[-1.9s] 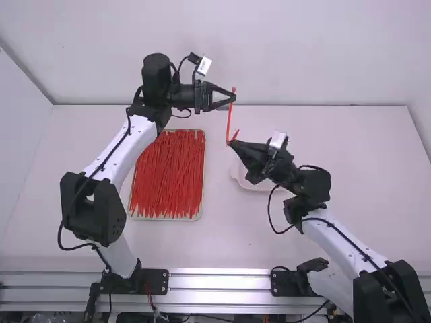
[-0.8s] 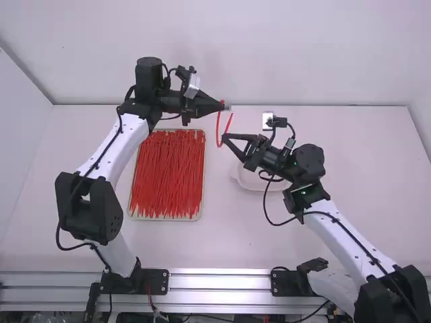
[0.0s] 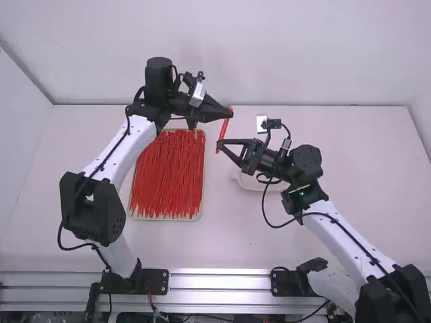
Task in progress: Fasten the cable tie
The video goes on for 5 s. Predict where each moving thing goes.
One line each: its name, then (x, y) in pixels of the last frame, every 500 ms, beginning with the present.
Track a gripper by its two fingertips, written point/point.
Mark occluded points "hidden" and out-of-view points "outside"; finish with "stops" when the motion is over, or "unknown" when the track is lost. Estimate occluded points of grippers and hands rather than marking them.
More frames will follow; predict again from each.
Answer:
red cable tie: (224, 131) (225, 131) (228, 130) (231, 132) (232, 132) (233, 132) (235, 131) (237, 131) (240, 131) stops
robot's left gripper: (233, 115)/(233, 115) (233, 114)/(233, 114) (235, 115)/(235, 115) (239, 117)/(239, 117) (239, 117)/(239, 117) (239, 118)/(239, 118) (240, 120)/(240, 120) (242, 121)/(242, 121) (245, 122)/(245, 122) stops
robot's right gripper: (219, 143)/(219, 143) (221, 143)/(221, 143) (224, 141)/(224, 141) (229, 139)/(229, 139) (230, 138)/(230, 138) (231, 137)/(231, 137) (235, 133)/(235, 133) (240, 129)/(240, 129) (243, 127)/(243, 127) (244, 125)/(244, 125) (245, 123)/(245, 123)

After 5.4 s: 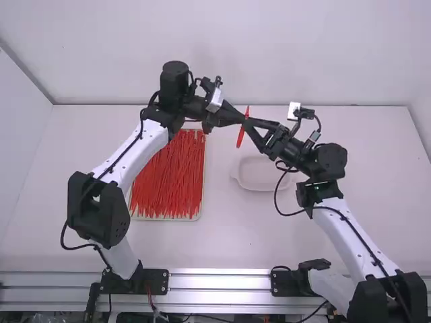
red cable tie: (242, 129) (242, 131) (246, 135) (247, 136) (249, 138) (251, 141) (252, 144) (255, 145) (265, 143) (255, 133) (251, 113)
robot's left gripper: (249, 120)/(249, 120) (248, 124)/(248, 124) (253, 128)/(253, 128) (253, 129)/(253, 129) (257, 132)/(257, 132) (256, 133)/(256, 133) (255, 139)/(255, 139) (250, 153)/(250, 153) (248, 159)/(248, 159) (243, 155)/(243, 155) (240, 133)/(240, 133)
robot's right gripper: (245, 123)/(247, 120) (259, 115)/(262, 114) (253, 116)/(255, 114) (253, 115)/(254, 115) (253, 115)/(254, 115) (254, 115)/(254, 115) (259, 119)/(259, 119) (276, 114)/(276, 114) (297, 110)/(297, 110) (301, 107)/(300, 102) (275, 118)/(276, 114)

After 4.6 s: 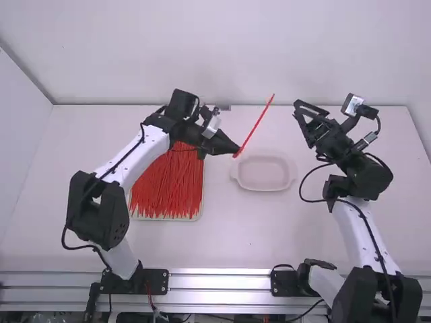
red cable tie: (252, 131) (251, 109) (258, 106) (264, 106) (270, 107) (275, 108) (275, 116) (274, 126) (274, 136) (269, 147) (264, 157)
robot's left gripper: (241, 151)/(241, 151) (241, 130)/(241, 130) (247, 125)/(247, 125) (250, 128)/(250, 128) (250, 124)/(248, 129) (229, 96)/(228, 114) (211, 116)/(219, 120) (200, 132)/(213, 136) (195, 148)/(208, 151) (189, 151)/(199, 153) (190, 150)/(200, 153)
robot's right gripper: (297, 110)/(296, 103) (269, 120)/(272, 116) (250, 124)/(255, 118) (250, 117)/(251, 116) (253, 118)/(253, 118) (262, 124)/(262, 124) (266, 134)/(266, 134) (270, 146)/(270, 146) (269, 153)/(269, 153) (265, 161)/(265, 161) (263, 168)/(263, 168)

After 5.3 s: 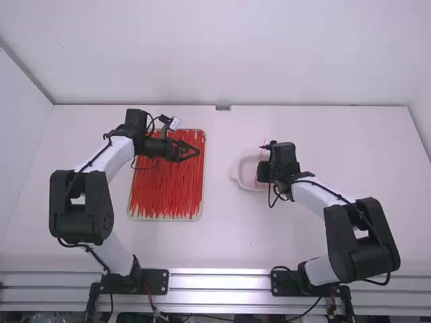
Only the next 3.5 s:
robot's left gripper: (190, 150)/(200, 152) (190, 150)/(200, 153) (173, 142)/(186, 145) (136, 136)/(159, 141) (129, 138)/(154, 142) (145, 144)/(166, 151) (128, 154)/(140, 156) (134, 175)/(136, 175)
robot's right gripper: (259, 168)/(265, 168) (251, 167)/(275, 169) (260, 162)/(287, 163) (267, 158)/(297, 158) (267, 158)/(295, 158) (296, 159)/(319, 160) (300, 186)/(311, 186) (304, 188)/(307, 188)

